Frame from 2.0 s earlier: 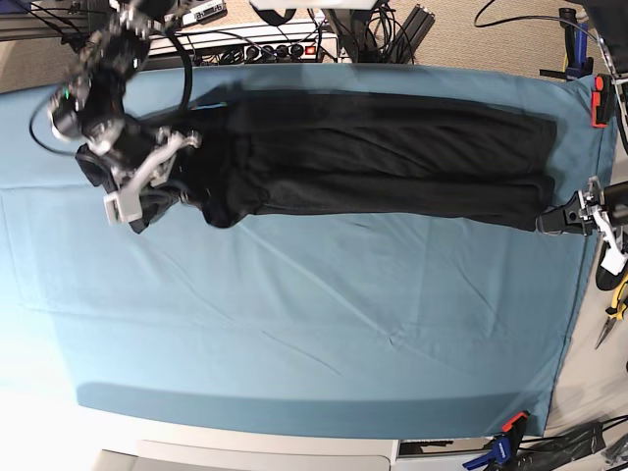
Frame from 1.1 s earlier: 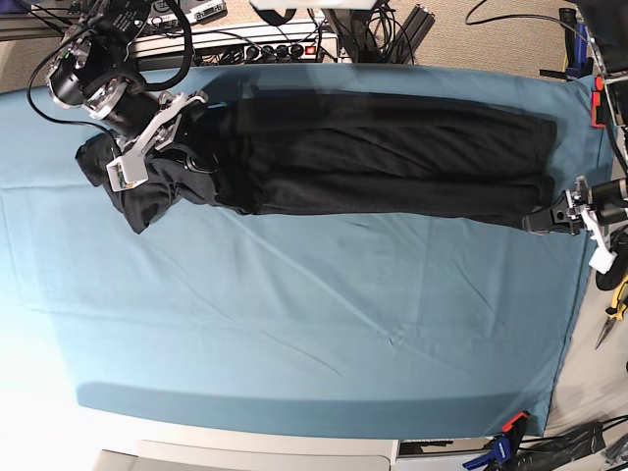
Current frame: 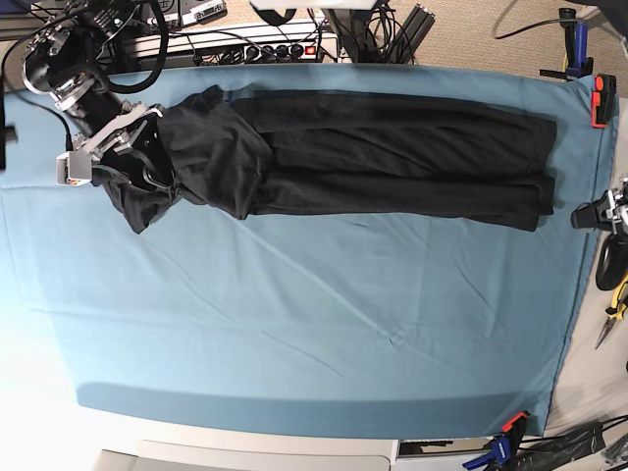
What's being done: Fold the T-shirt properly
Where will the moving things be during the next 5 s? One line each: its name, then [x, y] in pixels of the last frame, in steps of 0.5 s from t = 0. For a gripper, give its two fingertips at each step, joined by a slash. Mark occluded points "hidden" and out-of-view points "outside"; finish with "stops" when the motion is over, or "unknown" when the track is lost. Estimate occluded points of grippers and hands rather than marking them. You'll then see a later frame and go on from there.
black T-shirt with colorful print: [320, 159] [320, 159] [321, 159] [336, 155] [324, 156] [293, 155] [274, 154] [267, 154] stops
robot's left gripper: [588, 225]/[577, 228] [544, 188]/[535, 192] [530, 189]/[527, 190] [547, 181]/[545, 181] [523, 202]/[521, 200] [420, 185]/[418, 182] [337, 186]/[336, 183] [316, 182]/[315, 179] [304, 184]/[302, 181] [304, 193]/[293, 172] [330, 213]/[329, 212]
robot's right gripper: [176, 172]/[161, 177] [159, 189]/[143, 193] [158, 188]/[142, 191] [108, 178]/[92, 173] [103, 170]/[89, 165] stops

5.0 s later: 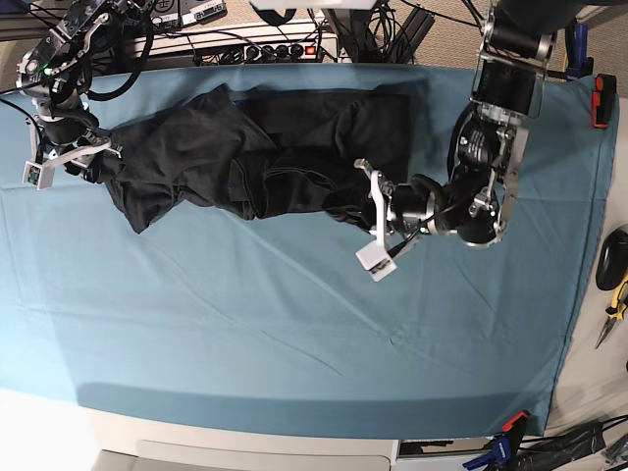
robot's left gripper: [330, 213]/[329, 212] [344, 204]/[343, 203] [343, 206]/[342, 205] [340, 180]/[339, 179] [313, 178]/[312, 177] [281, 145]/[281, 145] [340, 181]/[339, 180] [354, 159]/[353, 158] [354, 163]/[353, 162] [337, 151]/[336, 150] [266, 111]/[266, 110]

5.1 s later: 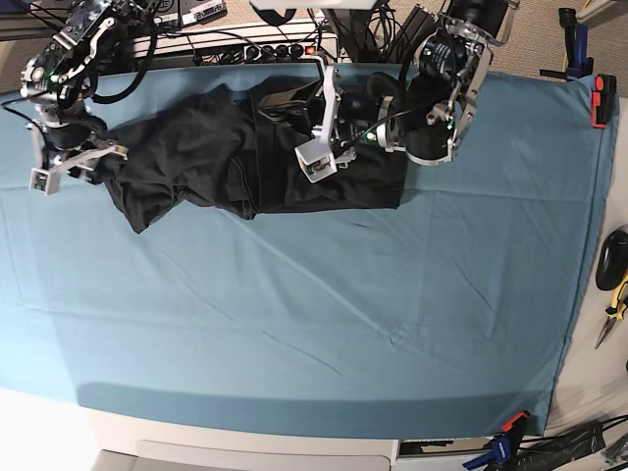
black T-shirt with colorful print: [262, 151] [262, 151] [262, 151] [263, 151] [269, 151] [282, 150] [311, 148] [322, 147] [326, 147] stops
robot's left gripper: [267, 114]/[266, 113] [302, 107]/[302, 105] [309, 103]/[309, 102] [309, 103]/[309, 102] [307, 105]/[307, 104] [322, 128]/[322, 127] [397, 179]/[397, 178] [403, 183]/[402, 182] stops
robot's right gripper: [107, 173]/[91, 168] [76, 181]/[59, 169] [117, 167]/[103, 158] [135, 168]/[123, 163] [141, 173]/[139, 173] [186, 152]/[183, 153] [280, 158]/[278, 159] [326, 146]/[324, 148] [337, 137]/[335, 139] [342, 140]/[339, 141] [377, 120]/[375, 122]

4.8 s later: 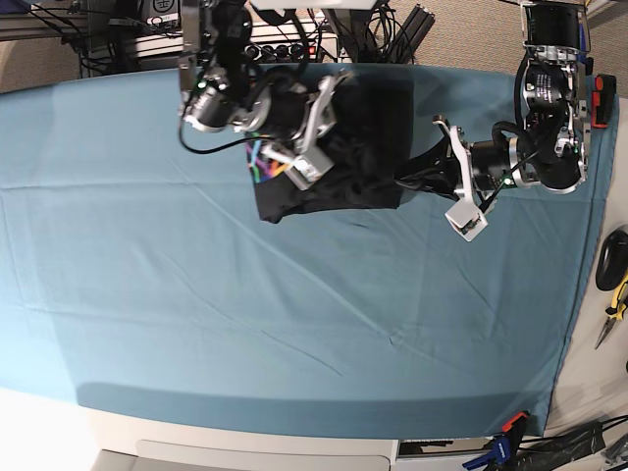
robot's left gripper: [403, 183]/[402, 182] [402, 183]/[402, 183] [402, 183]/[402, 183] [402, 184]/[402, 182] [408, 187]/[401, 178] [408, 174]/[401, 165] [411, 174]/[404, 165] [411, 170]/[404, 161] [410, 171]/[403, 162] [410, 171]/[403, 163] [445, 141]/[427, 122]
robot's right gripper: [363, 128]/[361, 131] [370, 131]/[368, 133] [364, 144]/[361, 147] [409, 130]/[387, 160] [360, 166]/[336, 189] [177, 217]/[136, 217] [234, 215]/[208, 212] [279, 217]/[254, 220] [289, 200]/[264, 203] [281, 204]/[274, 205] [279, 205]/[275, 206]

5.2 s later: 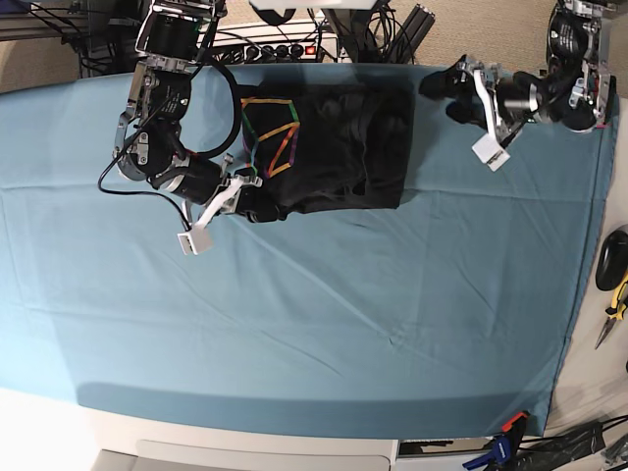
black T-shirt with colorful print: [328, 147] [328, 147] [327, 148] [327, 148] [327, 148] [327, 148] [329, 150] [337, 152] [353, 153] [361, 167] [360, 182]
robot's left gripper: [450, 119]/[426, 99] [422, 110]/[398, 92] [380, 103]/[358, 80] [389, 117]/[364, 96] [424, 130]/[396, 115] [414, 123]/[387, 109] [406, 118]/[403, 116] [415, 162]/[411, 160] [394, 198]/[391, 196] [392, 242]/[389, 240] [388, 254]/[385, 253]
robot's right gripper: [279, 206]/[275, 206] [279, 206]/[275, 206] [279, 206]/[275, 206] [279, 205]/[275, 206] [278, 205]/[275, 206] [278, 205]/[274, 206] [275, 205]/[273, 205] [286, 182]/[284, 183] [317, 145]/[315, 146] [330, 134]/[328, 134] [329, 142]/[327, 143]

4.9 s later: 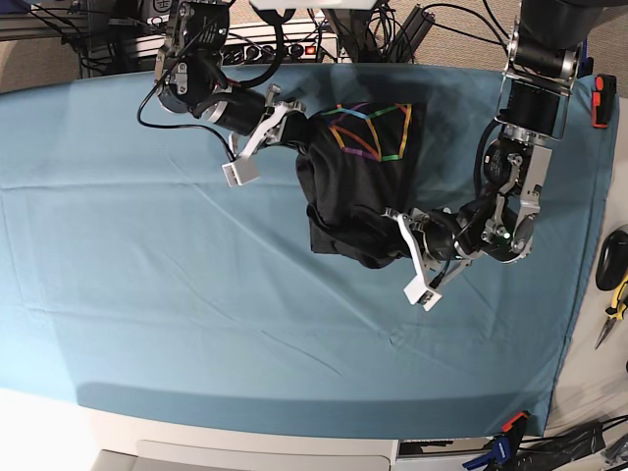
robot's left gripper: [389, 254]/[386, 252] [400, 259]/[379, 247] [440, 291]/[417, 281] [467, 298]/[443, 290] [465, 282]/[442, 274] [463, 272]/[441, 264] [463, 272]/[440, 264] [463, 271]/[440, 263] [462, 262]/[440, 255] stops
robot's right gripper: [330, 138]/[328, 139] [331, 143]/[322, 146] [243, 183]/[227, 187] [283, 221]/[273, 223] [346, 205]/[336, 211] [331, 211]/[326, 214] [313, 220]/[313, 220] [328, 240]/[323, 243] [336, 203]/[325, 209] [346, 194]/[339, 198] [331, 212]/[330, 213]

